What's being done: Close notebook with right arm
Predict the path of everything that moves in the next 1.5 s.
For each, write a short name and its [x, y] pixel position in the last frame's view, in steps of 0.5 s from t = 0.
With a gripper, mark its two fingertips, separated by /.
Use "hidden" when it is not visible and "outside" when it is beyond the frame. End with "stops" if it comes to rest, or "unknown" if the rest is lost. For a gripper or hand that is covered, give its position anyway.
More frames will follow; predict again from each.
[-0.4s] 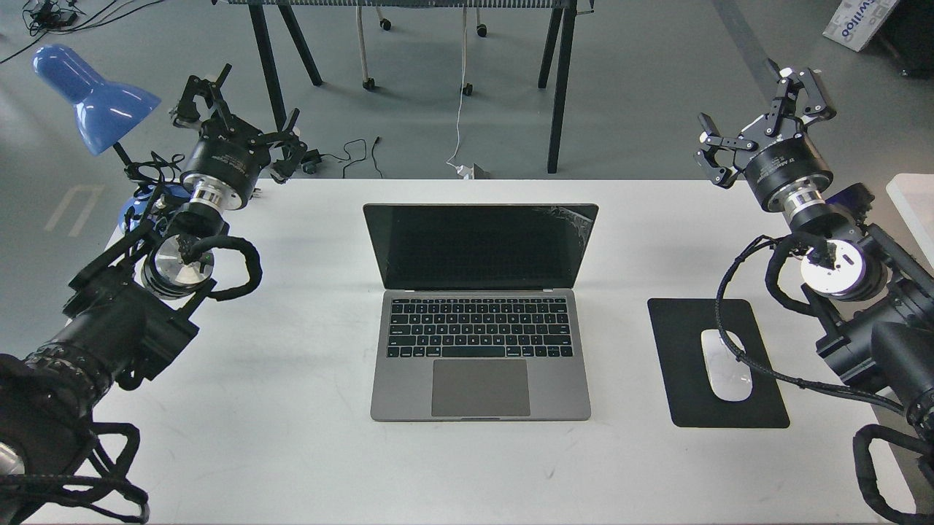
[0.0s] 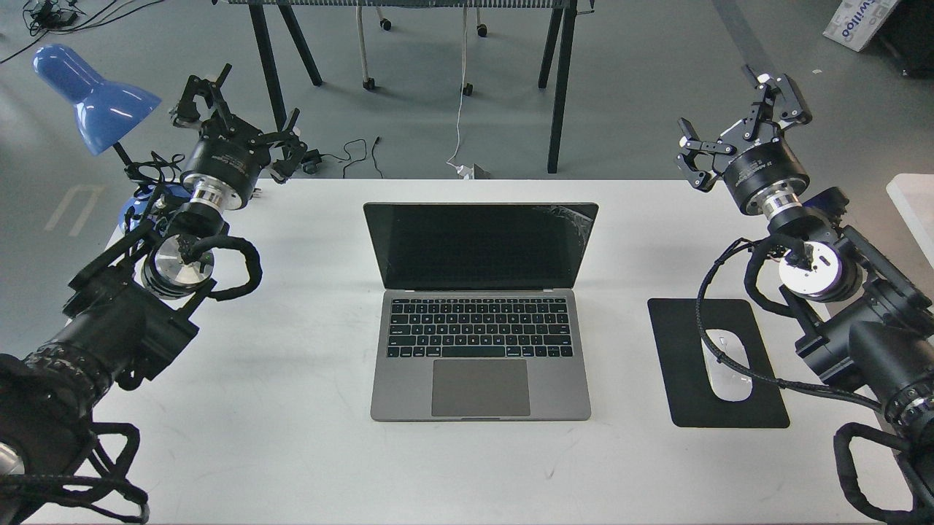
grey laptop: [480, 312] [480, 312] [480, 333] [480, 353]
robot's right gripper: [750, 70]/[689, 119] [628, 76]/[580, 128] [568, 149]/[538, 207] [535, 273]/[531, 328]

